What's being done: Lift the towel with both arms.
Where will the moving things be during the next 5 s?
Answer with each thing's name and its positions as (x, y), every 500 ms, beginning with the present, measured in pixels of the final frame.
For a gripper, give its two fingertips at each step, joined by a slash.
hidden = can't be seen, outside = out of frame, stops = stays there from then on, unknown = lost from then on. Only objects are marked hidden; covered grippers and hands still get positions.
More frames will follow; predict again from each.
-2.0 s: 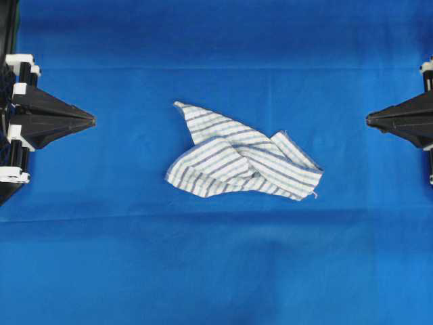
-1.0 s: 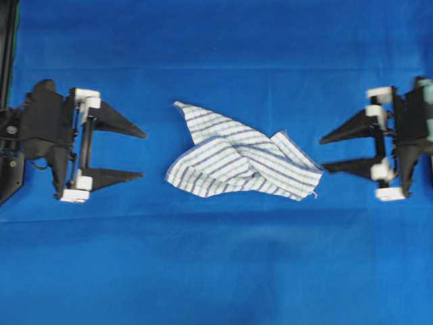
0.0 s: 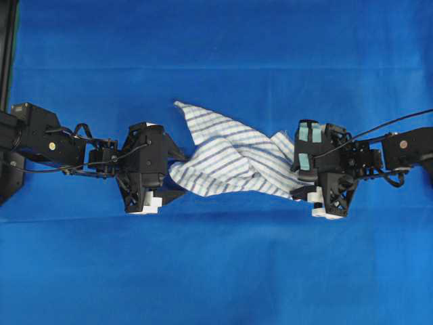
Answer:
white towel with blue stripes: (242, 156) (239, 156) (236, 150) (231, 125) (226, 97) (224, 82) (220, 82) (234, 119) (239, 133) stops
robot's left gripper: (184, 160)/(180, 201) (183, 179)/(183, 183) (184, 170)/(183, 174) (173, 127)/(174, 132) (151, 86)/(151, 92) (143, 76)/(143, 82) (137, 42)/(137, 108) (154, 68)/(154, 129) (192, 100)/(195, 150) (216, 113)/(220, 155) (220, 123)/(222, 139)
robot's right gripper: (292, 201)/(293, 163) (289, 192)/(290, 177) (289, 182)/(290, 167) (289, 136)/(291, 118) (298, 86)/(301, 63) (301, 74)/(305, 49) (307, 86)/(316, 26) (300, 116)/(310, 61) (288, 165)/(294, 122) (281, 187)/(285, 148) (277, 173)/(280, 151)

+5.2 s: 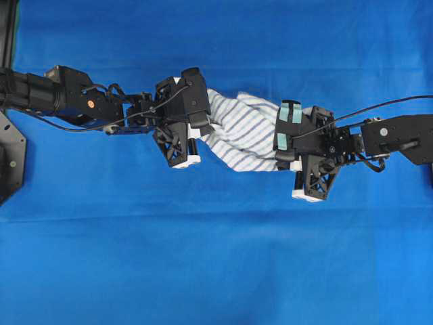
white towel with blue stripes: (244, 131) (238, 121) (233, 103) (225, 75) (220, 69) (219, 110) (219, 131) (219, 131) (219, 131) (216, 129) (215, 127)
robot's left gripper: (219, 126)/(220, 129) (217, 115)/(217, 119) (198, 88)/(199, 92) (171, 44)/(172, 50) (166, 50)/(166, 57) (149, 23)/(150, 92) (161, 103)/(157, 159) (175, 147)/(171, 192) (185, 162)/(182, 201) (186, 162)/(184, 187) (183, 164)/(182, 168)
robot's right gripper: (278, 168)/(279, 156) (271, 160)/(273, 147) (281, 110)/(284, 95) (294, 49)/(299, 29) (299, 35)/(305, 14) (295, 60)/outside (287, 124)/(297, 68) (272, 171)/(278, 126) (266, 189)/(270, 151) (264, 174)/(269, 144) (264, 152)/(267, 138)

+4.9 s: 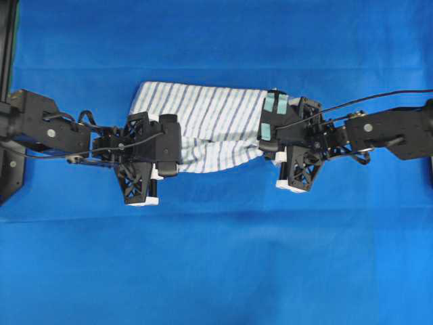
white towel with blue stripes: (213, 127) (221, 127) (219, 76) (216, 61) (237, 95) (261, 125) (261, 125) (260, 125) (257, 123) (254, 122) (245, 123)
robot's left gripper: (181, 168)/(181, 172) (174, 135)/(174, 140) (137, 50)/(137, 57) (122, 23)/(122, 31) outside/(124, 63) (136, 12)/(137, 90) (193, 90)/(193, 144) (216, 117)/(216, 162) (227, 126)/(228, 166) (220, 143)/(220, 146) (212, 129)/(212, 133)
robot's right gripper: (265, 158)/(267, 145) (274, 109)/(278, 92) (296, 42)/(303, 20) (313, 16)/outside (307, 37)/outside (303, 55)/outside (290, 135)/(302, 85) (280, 166)/(288, 123) (275, 173)/(281, 134) (277, 160)/(278, 147) (271, 144)/(274, 129)

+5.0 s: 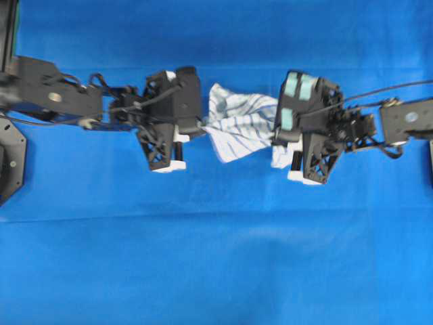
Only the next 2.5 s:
white towel with blue stripes: (246, 123) (225, 112) (202, 67) (212, 79) (270, 137) (269, 144)
robot's left gripper: (212, 130)/(213, 134) (179, 99)/(179, 104) (135, 55)/(135, 61) (126, 50)/(126, 57) (108, 7)/(109, 85) (131, 30)/(134, 99)
robot's right gripper: (271, 145)/(274, 130) (270, 92)/(275, 73) (273, 38)/(280, 14) (272, 36)/(278, 11) (267, 53)/outside (259, 85)/(274, 22)

